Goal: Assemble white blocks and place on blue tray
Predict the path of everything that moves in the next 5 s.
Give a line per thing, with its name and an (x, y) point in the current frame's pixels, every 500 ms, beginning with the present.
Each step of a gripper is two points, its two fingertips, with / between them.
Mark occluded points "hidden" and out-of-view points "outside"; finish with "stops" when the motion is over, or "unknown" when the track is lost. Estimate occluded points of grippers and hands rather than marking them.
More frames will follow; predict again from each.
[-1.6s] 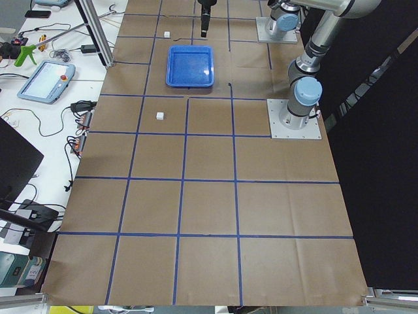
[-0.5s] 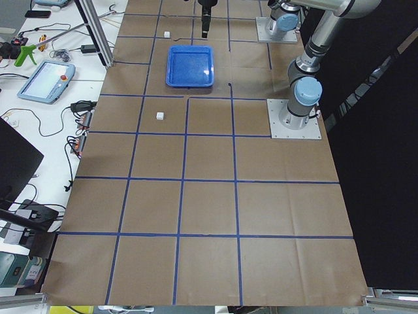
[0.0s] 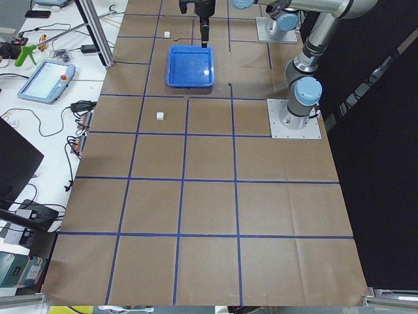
white block: (160, 116) (160, 116) (160, 116) (160, 116) (160, 116) (160, 116) (160, 115) (161, 114) (171, 88) (180, 68) (185, 69)
robot's left gripper: (204, 48)/(203, 35) (192, 68)/(192, 55) (176, 94)/(177, 81) (161, 109)/(163, 96) (156, 117)/(158, 104) (157, 121)/(159, 108) (158, 121)/(159, 112) (159, 116)/(160, 111) (166, 91)/(168, 86) (181, 67)/(185, 64) (186, 64)/(192, 64)
robot's right gripper: outside outside outside outside outside (174, 2)/(159, 1) (173, 15)/(159, 16) (173, 24)/(159, 25) (173, 30)/(159, 30) (174, 34)/(161, 34) (174, 34)/(162, 35)

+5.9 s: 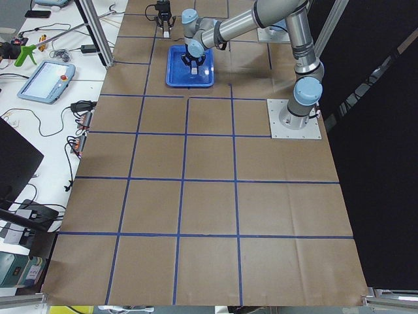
white block: (167, 34) (167, 27) (168, 19) (170, 15) (177, 20) (179, 31) (182, 41) (187, 51) (190, 59) (191, 64) (192, 66)
robot's left gripper: (192, 71)/(198, 71) (190, 71)/(199, 70) (187, 68)/(201, 68) (192, 53)/(208, 53) (202, 39)/(218, 36) (205, 37)/(221, 32) (202, 42)/(214, 32) (205, 42)/(207, 28) (207, 39)/(207, 25) stops
robot's right gripper: (170, 35)/(165, 35) (166, 29)/(161, 29) (168, 17)/(163, 17) (175, 16)/(169, 16) (181, 20)/(176, 20) (183, 32)/(178, 31) (186, 45)/(181, 45) (193, 55)/(187, 54) (194, 61)/(188, 60) (194, 65)/(189, 64) (196, 67)/(190, 66)

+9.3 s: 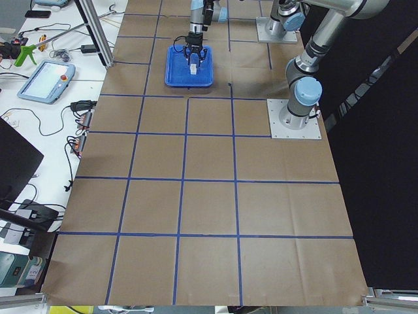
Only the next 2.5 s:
robot's right gripper: (200, 68)/(190, 66) (201, 66)/(187, 64) (201, 56)/(186, 55) (196, 36)/(184, 32) (198, 9)/(192, 2) outside

